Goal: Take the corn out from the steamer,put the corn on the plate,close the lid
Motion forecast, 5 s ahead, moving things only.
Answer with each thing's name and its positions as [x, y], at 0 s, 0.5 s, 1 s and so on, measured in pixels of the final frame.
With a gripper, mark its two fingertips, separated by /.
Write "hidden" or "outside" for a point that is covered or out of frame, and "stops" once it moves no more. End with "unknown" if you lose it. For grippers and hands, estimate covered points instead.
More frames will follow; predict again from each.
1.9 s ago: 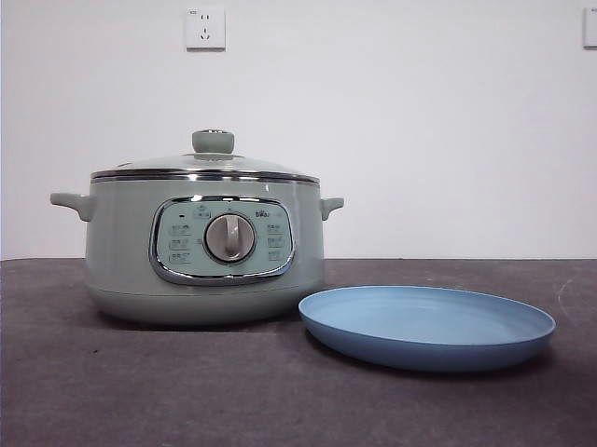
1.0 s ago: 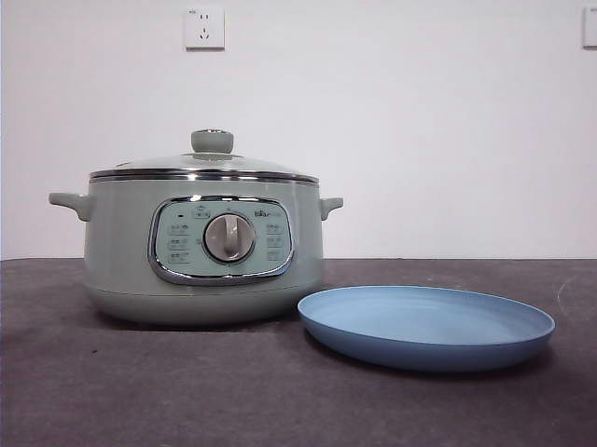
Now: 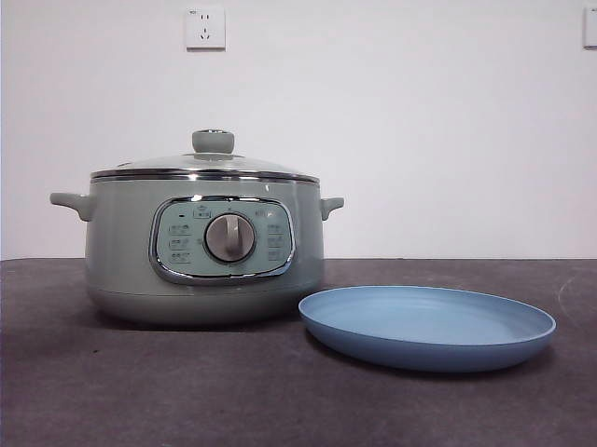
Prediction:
left gripper: outside outside outside outside outside [145, 55]/[198, 24] [174, 97]/[227, 77] [195, 141]/[249, 132] [197, 153]/[241, 151] [200, 153]/[239, 152] [197, 136]/[236, 136]

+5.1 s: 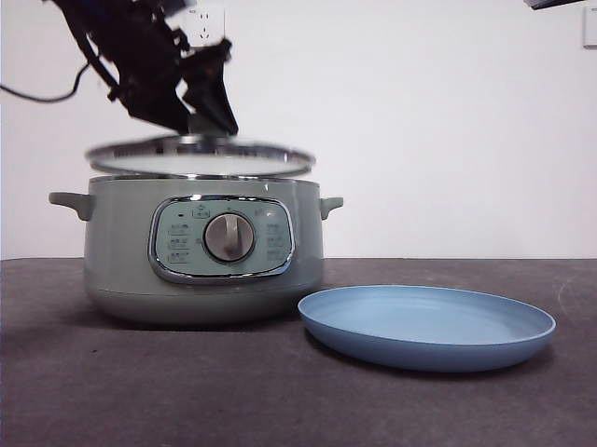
glass steamer lid with knob: [201, 150] [181, 70] [132, 17] hidden hidden hidden hidden hidden hidden hidden hidden
yellow corn cob: hidden hidden hidden hidden hidden hidden hidden hidden hidden [229, 128] [338, 41]
left gripper: [197, 134]/[235, 133] [190, 67]/[232, 65] outside outside outside outside outside outside outside outside outside
right gripper: [476, 0]/[529, 6] [477, 0]/[530, 6] [480, 0]/[535, 9] [439, 0]/[501, 28] [344, 14]/[411, 66] [244, 57]/[315, 101] [191, 173]/[273, 191] [176, 232]/[258, 242] [189, 243]/[239, 248] [197, 161]/[241, 157] [302, 45]/[352, 35]

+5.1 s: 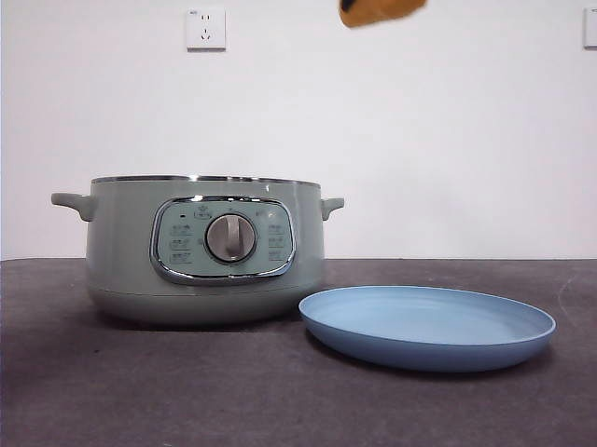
glass steamer lid with knob: hidden hidden hidden hidden hidden [139, 25] [184, 94] [199, 146] [203, 154] [209, 157] [212, 159]
yellow corn cob: [382, 6] [432, 198] [434, 294] [436, 313] stops
left gripper: outside outside outside outside outside outside [177, 70]/[220, 68] [195, 128]/[233, 128] [198, 141]/[237, 140] [205, 145]/[243, 144] [209, 150]/[246, 148]
right gripper: [344, 11]/[396, 0] [384, 200]/[429, 186] [390, 286]/[432, 281] [391, 300]/[435, 296] [382, 199]/[471, 225] [433, 58]/[525, 101] outside outside outside outside outside

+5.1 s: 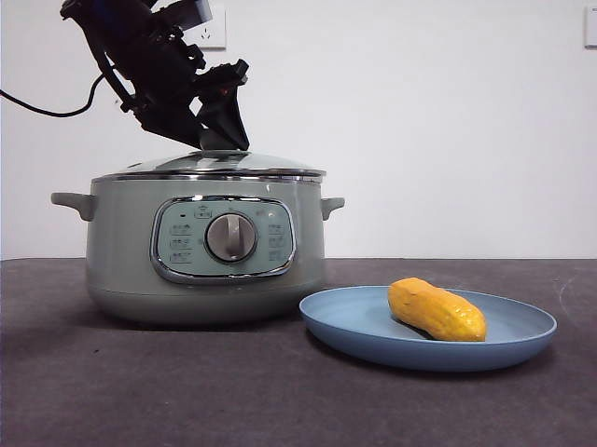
left gripper: [210, 151]/[246, 149] [205, 151]/[243, 150] [205, 151]/[243, 150] [205, 151]/[243, 150] [202, 151]/[240, 152] [198, 151]/[239, 152] [189, 134]/[240, 132] [147, 75]/[204, 61] [104, 24]/[160, 0] outside outside

